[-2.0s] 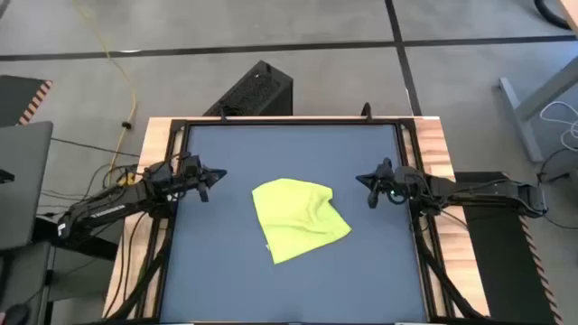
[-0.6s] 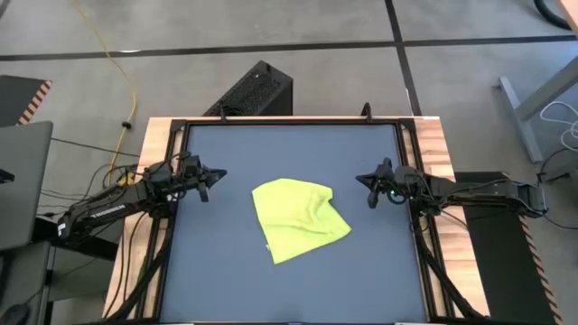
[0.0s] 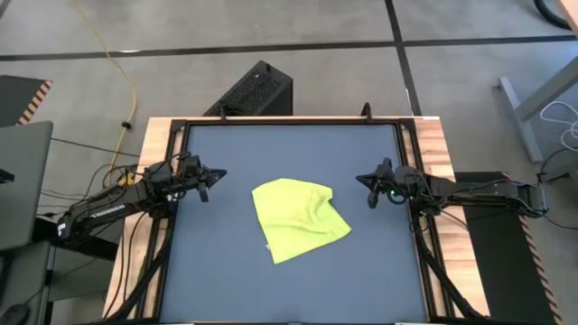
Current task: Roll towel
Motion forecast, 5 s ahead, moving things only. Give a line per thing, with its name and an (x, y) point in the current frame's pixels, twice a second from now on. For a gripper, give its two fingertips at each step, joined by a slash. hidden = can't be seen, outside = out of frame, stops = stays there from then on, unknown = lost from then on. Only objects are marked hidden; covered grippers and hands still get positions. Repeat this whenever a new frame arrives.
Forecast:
robot's left gripper: (227, 171)/(227, 171) (226, 168)/(226, 168) (230, 183)/(230, 183) (223, 178)/(223, 178) (238, 206)/(238, 206) (252, 223)/(252, 223) (273, 238)/(273, 239) (279, 239)/(278, 246) (278, 249)/(276, 259) (283, 257)/(281, 267) (274, 256)/(274, 257)
robot's right gripper: (356, 178)/(356, 177) (356, 178)/(356, 177) (354, 174)/(355, 174) (348, 188)/(348, 188) (342, 222)/(342, 220) (346, 243)/(345, 232) (346, 238)/(345, 228) (342, 235)/(342, 229) (341, 233)/(341, 232) stops

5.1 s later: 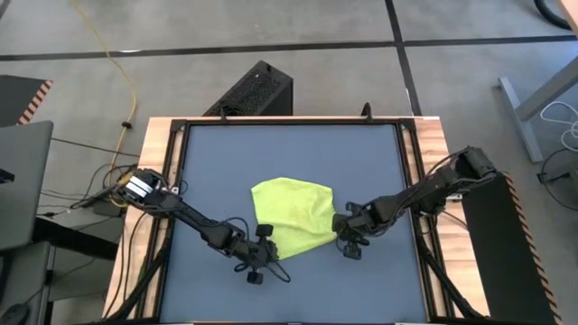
yellow-green towel: (295, 215) (293, 189) (288, 167) (282, 182) (283, 205) (282, 213) (281, 218) (281, 229) (280, 234) (280, 235) (286, 212)
robot's left gripper: (275, 255)/(275, 255) (273, 198)/(273, 198) (250, 147)/(250, 147) (254, 217)/(254, 217) (250, 234)/(250, 234) (236, 231)/(236, 234) (246, 217)/(248, 224) (265, 226)/(267, 232) (258, 232)/(259, 238) (252, 216)/(255, 221) (251, 214)/(254, 220)
robot's right gripper: (340, 238)/(340, 237) (324, 191)/(324, 191) (314, 137)/(314, 137) (313, 224)/(313, 223) (319, 239)/(318, 232) (304, 198)/(303, 188) (316, 205)/(318, 197) (310, 218)/(313, 211) (280, 183)/(282, 178) (274, 184)/(276, 180) (299, 162)/(300, 160)

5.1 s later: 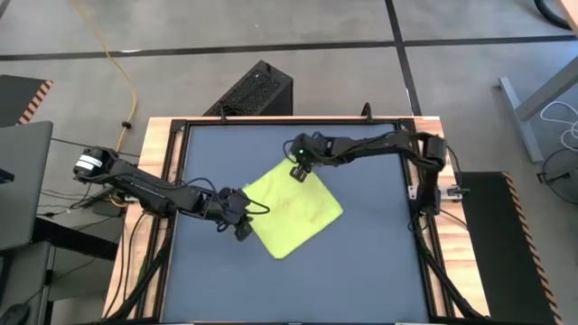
robot's left gripper: (252, 212)/(255, 218) (261, 222)/(264, 228) (262, 235)/(264, 241) (250, 223)/(252, 229) (249, 209)/(253, 215) (245, 215)/(249, 220) (247, 215)/(251, 220) (259, 215)/(262, 221) (262, 224)/(264, 231) (263, 239)/(265, 245) (259, 235)/(261, 241)
robot's right gripper: (297, 158)/(298, 157) (316, 167)/(318, 163) (329, 208)/(330, 203) (314, 231)/(314, 225) (296, 181)/(298, 176) (290, 179)/(291, 175) (309, 171)/(310, 170) (312, 171)/(315, 167) (311, 182)/(317, 174) (315, 180)/(321, 175) (318, 199)/(322, 193)

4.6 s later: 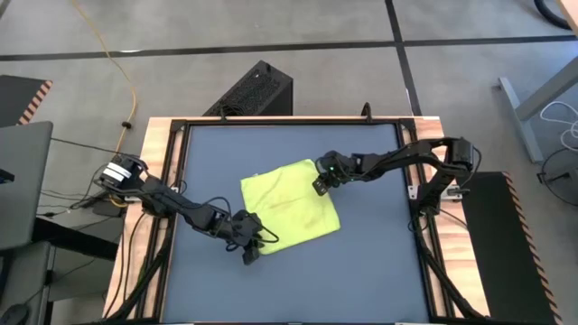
robot's left gripper: (262, 239)/(264, 246) (258, 236)/(260, 243) (260, 247)/(259, 255) (260, 253)/(259, 261) (256, 249)/(256, 255) (258, 251)/(258, 251) (247, 219)/(247, 219) (247, 196)/(247, 196) (249, 190)/(249, 190) (244, 186)/(245, 188) (260, 208)/(261, 211)
robot's right gripper: (319, 181)/(324, 177) (321, 213)/(323, 206) (333, 242)/(332, 234) (334, 241)/(333, 232) (337, 238)/(336, 232) (338, 242)/(338, 242) (327, 218)/(327, 218) (324, 194)/(324, 194) (324, 186)/(324, 186) (322, 182)/(327, 179) (318, 193)/(320, 187)

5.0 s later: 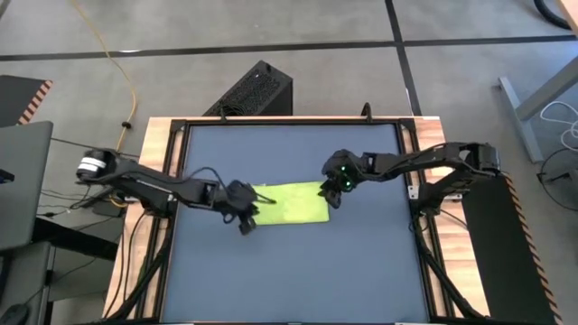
yellow-green towel: (285, 203) (285, 203) (285, 206) (284, 205) (285, 209) (285, 209) (285, 209) (284, 209) (283, 209) (284, 215) (285, 220)
robot's left gripper: (260, 208)/(261, 211) (259, 213)/(259, 213) (255, 197)/(255, 197) (269, 183)/(269, 184) (273, 187)/(273, 187) (286, 196)/(286, 196) (282, 243)/(282, 245) (288, 245)/(286, 257) (282, 248)/(282, 251) (281, 256)/(281, 256) (278, 263)/(278, 263)
robot's right gripper: (318, 193)/(320, 187) (318, 184)/(318, 184) (324, 211)/(324, 211) (325, 197)/(325, 197) (318, 230)/(319, 230) (321, 235)/(321, 234) (318, 241)/(315, 234) (319, 241)/(315, 234) (321, 243)/(316, 236) (322, 238)/(322, 238) (322, 252)/(320, 248)

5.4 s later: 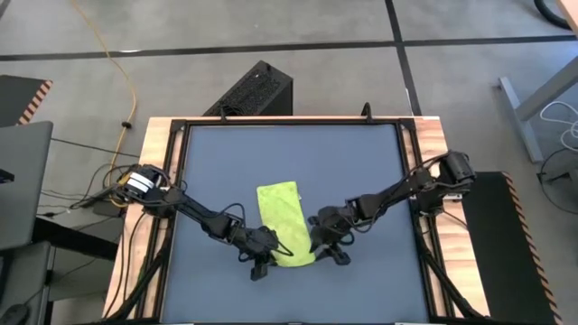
robot's left gripper: (278, 264)/(278, 264) (278, 265)/(278, 265) (279, 266)/(279, 266) (275, 265)/(275, 265) (271, 264)/(271, 264) (274, 243)/(274, 245) (287, 250)/(285, 256) (279, 250)/(277, 257) (274, 255)/(274, 256) (272, 259)/(272, 259) (272, 260)/(272, 260)
robot's right gripper: (314, 261)/(309, 253) (312, 263)/(308, 254) (313, 257)/(313, 256) (314, 253)/(314, 253) (312, 243)/(312, 243) (313, 242)/(313, 242) (312, 241)/(312, 241) (311, 241)/(312, 240) (312, 234)/(313, 232) (322, 259)/(317, 252) (306, 261)/(302, 253)

